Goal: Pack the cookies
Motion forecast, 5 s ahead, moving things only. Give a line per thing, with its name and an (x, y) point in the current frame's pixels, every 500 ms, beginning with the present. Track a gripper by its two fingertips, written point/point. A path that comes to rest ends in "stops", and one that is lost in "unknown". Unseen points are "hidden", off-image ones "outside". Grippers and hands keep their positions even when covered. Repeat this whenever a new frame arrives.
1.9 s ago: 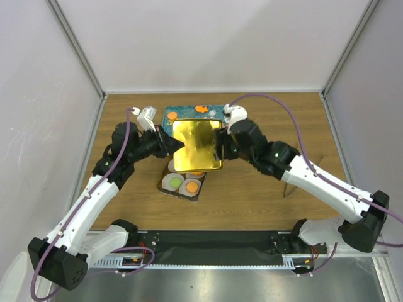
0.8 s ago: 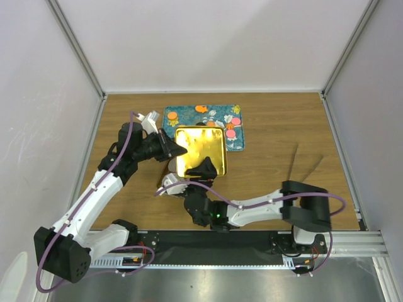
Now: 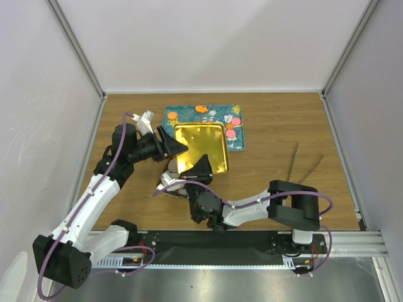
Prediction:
square tin lid with snowman print and gold underside: (201, 148) (209, 135) (215, 134) (228, 147) (230, 149) (223, 154) (211, 161) (203, 166) (200, 169) (201, 172) (201, 172)
square gold tin with cookies in paper cups: (183, 177) (183, 177) (183, 177) (183, 177) (190, 177) (199, 177) stops
robot's left gripper: (180, 151)/(187, 147) (170, 138)/(183, 133) (146, 155)/(160, 143) (150, 181)/(158, 171) (163, 183)/(167, 179) (168, 187)/(176, 180) (157, 171)/(171, 160) (165, 171)/(180, 163) (168, 173)/(183, 165) (169, 174)/(184, 167) (170, 176)/(185, 168)
robot's right gripper: (204, 155)/(205, 154) (204, 154)/(206, 153) (231, 144)/(233, 144) (228, 152)/(230, 152) (230, 151)/(231, 152) (226, 154)/(227, 154) (212, 163)/(213, 163) (203, 167)/(204, 168) (202, 169)/(202, 170) stops

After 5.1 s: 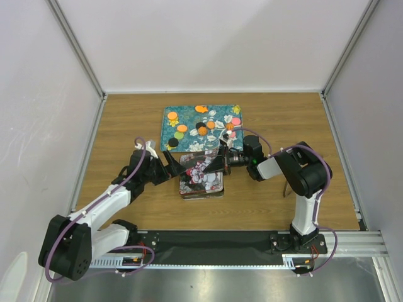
robot's left gripper: (170, 176)/(185, 169) (171, 176)/(186, 169) (173, 177)/(188, 170) (173, 176)/(188, 170) (172, 175)/(187, 169) (172, 178)/(187, 172) (172, 179)/(187, 172) (174, 178)/(190, 172) (175, 177)/(191, 172) (178, 174)/(195, 169) (181, 173)/(198, 169)
robot's right gripper: (203, 172)/(204, 173) (203, 171)/(203, 172) (206, 170)/(206, 171) (206, 168)/(206, 169) (202, 171)/(203, 172) (203, 171)/(204, 172) (209, 171)/(210, 173) (223, 169)/(224, 172) (226, 170)/(232, 175) (218, 168)/(227, 172) (215, 171)/(224, 173)

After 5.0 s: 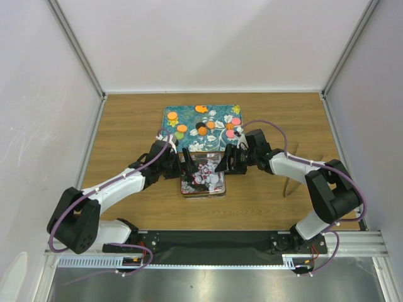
robot's right gripper: (215, 171)/(224, 173) (214, 172)/(223, 173) (215, 173)/(224, 174) (216, 173)/(223, 174) (216, 174)/(223, 174) (215, 175)/(223, 176) (218, 183)/(228, 185) (219, 187)/(226, 188) (217, 190)/(222, 191) (215, 191)/(221, 192) (225, 162)/(235, 165)

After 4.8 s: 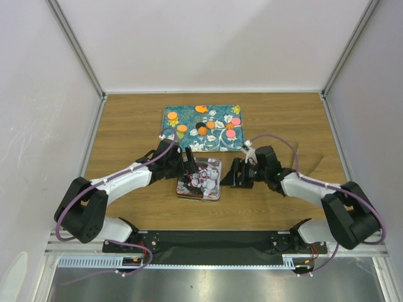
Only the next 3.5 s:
robot's left gripper: (179, 174)/(198, 170) (180, 173)/(198, 169) (180, 173)/(198, 169) (175, 172)/(194, 167) (168, 164)/(185, 157) (172, 165)/(187, 156) (162, 148)/(181, 141) (153, 156)/(172, 157)
robot's right gripper: (220, 183)/(230, 185) (221, 161)/(230, 164) (218, 161)/(222, 162) (219, 157)/(223, 159) (218, 153)/(225, 155) (215, 158)/(223, 159) (226, 135)/(242, 138) (252, 143)/(271, 147)

